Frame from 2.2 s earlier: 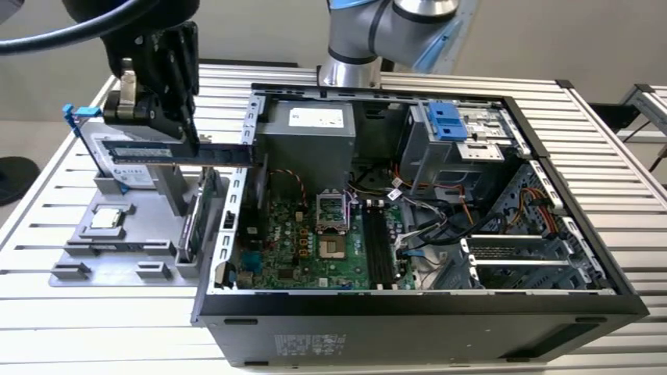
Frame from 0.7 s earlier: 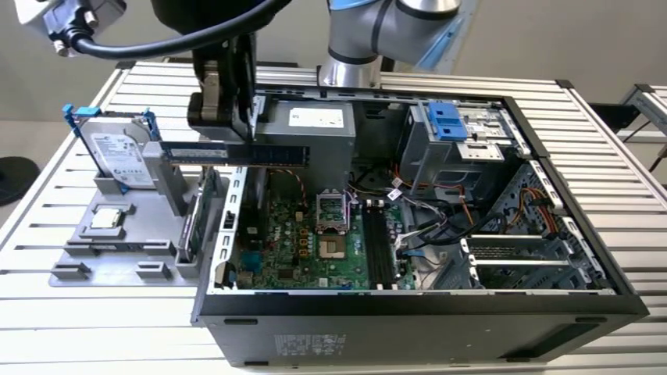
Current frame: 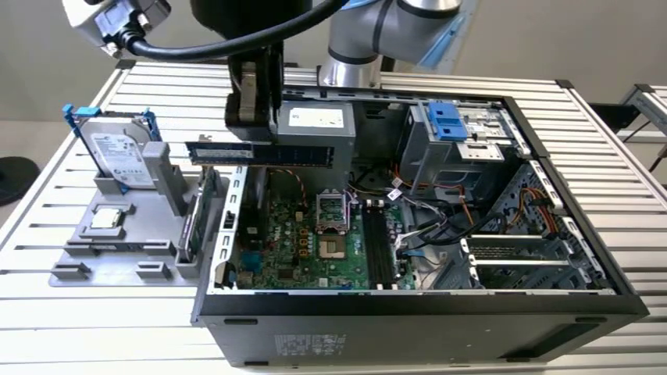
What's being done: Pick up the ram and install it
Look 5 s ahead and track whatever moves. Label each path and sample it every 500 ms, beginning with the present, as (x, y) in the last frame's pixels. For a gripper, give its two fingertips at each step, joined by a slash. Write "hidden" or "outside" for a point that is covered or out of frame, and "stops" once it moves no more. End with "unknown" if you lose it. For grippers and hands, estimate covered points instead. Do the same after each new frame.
blue RAM stick: (261, 155) (277, 155) (292, 154) (307, 153) (316, 151) (324, 149) (331, 147) (339, 146) (348, 145) (363, 144) (376, 143)
gripper: (265, 153)/(265, 153) (283, 154)/(283, 154) (300, 154)/(300, 154) (314, 153)/(314, 153) (323, 151)/(323, 151) (330, 149)/(330, 149) (337, 147)/(337, 147) (344, 145)/(344, 145) (356, 144)/(356, 144) (370, 143)/(370, 143) (383, 143)/(383, 143)

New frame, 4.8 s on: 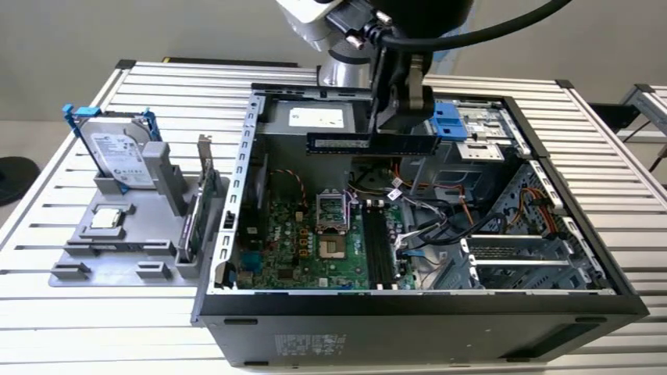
blue RAM stick: (372, 144) (382, 142) (393, 141) (401, 139) (408, 138) (413, 136) (411, 131) (410, 127) (410, 124) stops
gripper: (378, 143)/(378, 143) (389, 142)/(389, 142) (398, 140)/(398, 140) (406, 138)/(406, 138) (414, 136)/(414, 136) (419, 135)/(419, 135) (418, 134)/(418, 134) (414, 123)/(414, 123) stops

